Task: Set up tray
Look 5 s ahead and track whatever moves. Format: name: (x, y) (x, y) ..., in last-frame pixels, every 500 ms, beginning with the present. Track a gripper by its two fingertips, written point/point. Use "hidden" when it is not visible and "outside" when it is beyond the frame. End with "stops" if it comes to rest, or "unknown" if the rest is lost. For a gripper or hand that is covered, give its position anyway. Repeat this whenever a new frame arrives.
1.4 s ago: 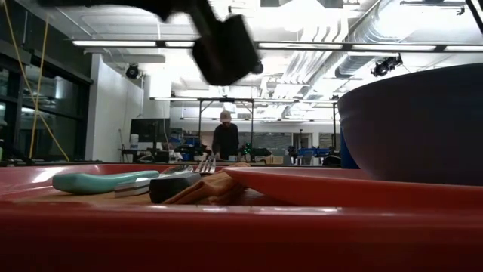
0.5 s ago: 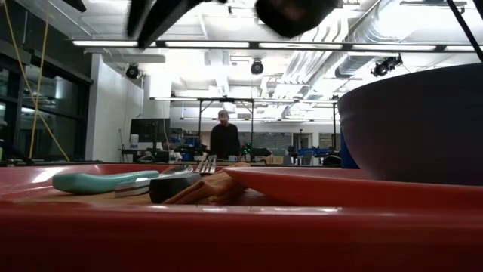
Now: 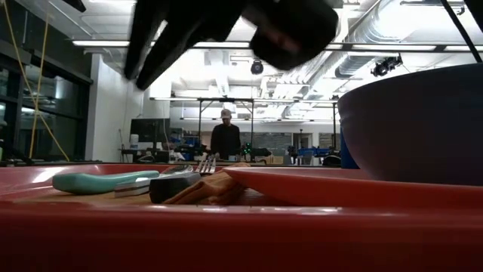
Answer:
black-handled knife: (183, 184) (183, 184) (183, 184) (183, 184) (183, 184) (183, 184) (185, 185) (193, 186) (205, 187) (205, 187) (192, 187)
white-handled fork: (163, 180) (163, 180) (163, 180) (163, 180) (163, 180) (162, 180) (161, 181) (158, 183) (153, 186) stops
teal-handled spoon: (115, 181) (115, 181) (115, 181) (115, 181) (115, 181) (115, 181) (114, 182) (112, 183) (103, 184) (103, 184) (98, 184)
robot's right gripper: (127, 80)/(128, 80) (123, 126)/(148, 138) (158, 144)/(194, 156) (163, 146)/(197, 158) (165, 148)/(197, 159) (161, 169)/(194, 179) (163, 191)/(198, 199) (174, 195)/(202, 201) (182, 198)/(191, 200) (182, 198)/(190, 200) (174, 196)/(181, 198)

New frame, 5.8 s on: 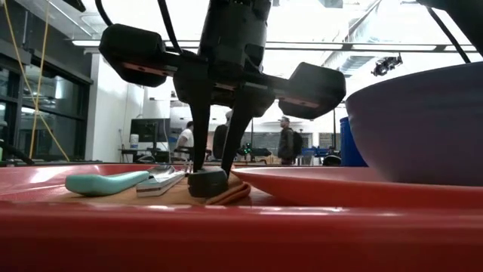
white-handled fork: (164, 181) (164, 181) (165, 181) (165, 181) (165, 181) (165, 181) (171, 181) stops
teal-handled spoon: (113, 182) (113, 182) (113, 182) (113, 182) (113, 182) (113, 182) (121, 181) (126, 181) stops
robot's left gripper: (85, 12)/(78, 7) (84, 12)/(77, 7) (84, 12)/(76, 6) (77, 9)/(69, 3) stops
robot's right gripper: (199, 178)/(206, 179) (200, 176)/(206, 178) (201, 175)/(207, 176) (202, 175)/(215, 177) (194, 173)/(222, 178) (192, 171)/(221, 177) (221, 174)/(225, 174) (222, 173)/(223, 173) (223, 135)/(223, 135) (126, 24)/(126, 24) outside

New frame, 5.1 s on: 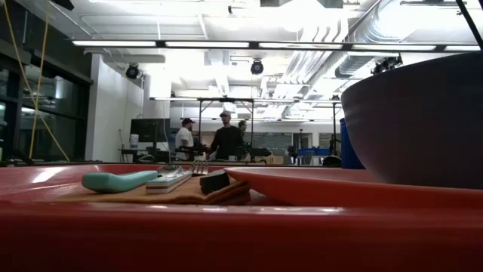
black-handled knife: (215, 181) (215, 181) (215, 181) (215, 181) (215, 181) (215, 181) (215, 181) (210, 181) (200, 180) (190, 179) (179, 178)
white-handled fork: (174, 180) (174, 180) (174, 180) (174, 180) (174, 180) (174, 180) (174, 180) (172, 180) (161, 180) (145, 181) (130, 182)
teal-handled spoon: (127, 180) (127, 180) (127, 180) (127, 180) (127, 180) (127, 180) (127, 180) (123, 179) (110, 180) (92, 181) (74, 182)
orange cloth napkin: (164, 191) (164, 191) (164, 191) (164, 191) (164, 191) (164, 191) (164, 191) (157, 191) (146, 191) (134, 191) (122, 192)
robot's left gripper: (74, 10)/(66, 2) (69, 47)/(47, 26) (90, 75)/(63, 45) (74, 89)/(15, 51) (95, 57)/(90, 54) (100, 59)/(99, 59) (118, 153)/(117, 153) (116, 201)/(115, 201) (71, 213)/(70, 213) outside (73, 185)/(73, 185)

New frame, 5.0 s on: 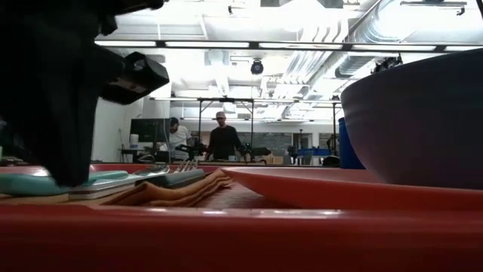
robot's left gripper: (73, 185)/(73, 185) (162, 99)/(161, 99) (155, 130)/(155, 130) (157, 147)/(157, 147) (145, 155)/(145, 155) (151, 156)/(151, 156) (153, 160)/(153, 160) (149, 165)/(149, 165) (147, 169)/(147, 169) (129, 177)/(129, 178) (145, 166)/(145, 166)

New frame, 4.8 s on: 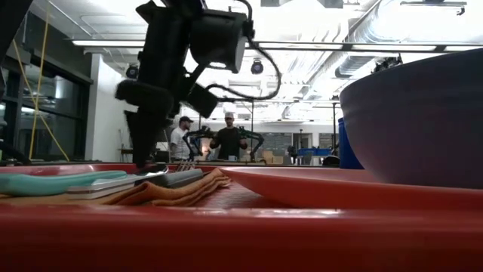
black-handled knife: (177, 178) (176, 178) (163, 177) (141, 176) (132, 175) stops
white-handled fork: (128, 182) (128, 182) (114, 182) (90, 181) (85, 179) stops
teal-handled spoon: (72, 182) (72, 182) (65, 181) (53, 180) stops
orange cloth napkin: (121, 192) (120, 192) (111, 191) (96, 189) (91, 187) stops
red plate: (361, 188) (360, 188) (352, 187) (338, 185) (332, 184) stops
gray-purple bowl: (417, 119) (417, 119) (410, 120) (396, 121) (389, 122) stops
red tray: (241, 215) (240, 214) (237, 213) (230, 211) stops
blue cup: (359, 147) (359, 147) (350, 147) (337, 147) hidden hidden hidden hidden hidden hidden hidden
robot's left gripper: (138, 167)/(138, 167) (149, 169)/(149, 169) (123, 189)/(123, 190) (109, 177)/(109, 177) (113, 163)/(113, 163) (179, 122)/(177, 122) (158, 52)/(158, 51) (67, 85)/(67, 84) (56, 71)/(56, 70) (34, 89)/(34, 87) outside
robot's right gripper: outside outside outside outside outside outside outside (448, 63)/(448, 63) (443, 61)/(443, 61) (413, 50)/(413, 50) (409, 48)/(409, 48)

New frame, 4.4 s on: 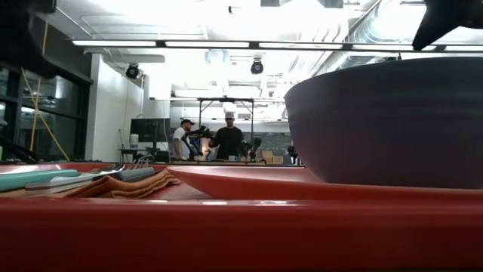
robot's left gripper: (54, 77)/(55, 75) outside outside outside outside outside (48, 120)/(47, 118) (176, 48)/(174, 41) (122, 7)/(122, 4) (102, 17)/(102, 15) (102, 33)/(100, 29)
robot's right gripper: (415, 49)/(415, 49) (410, 49)/(410, 49) (404, 46)/(404, 46) (404, 45)/(404, 45) (404, 46)/(404, 46) (404, 46)/(404, 46) (404, 45)/(404, 45) (401, 27)/(401, 27) (399, 13)/(399, 13) (399, 27)/(399, 27) (384, 38)/(384, 38)

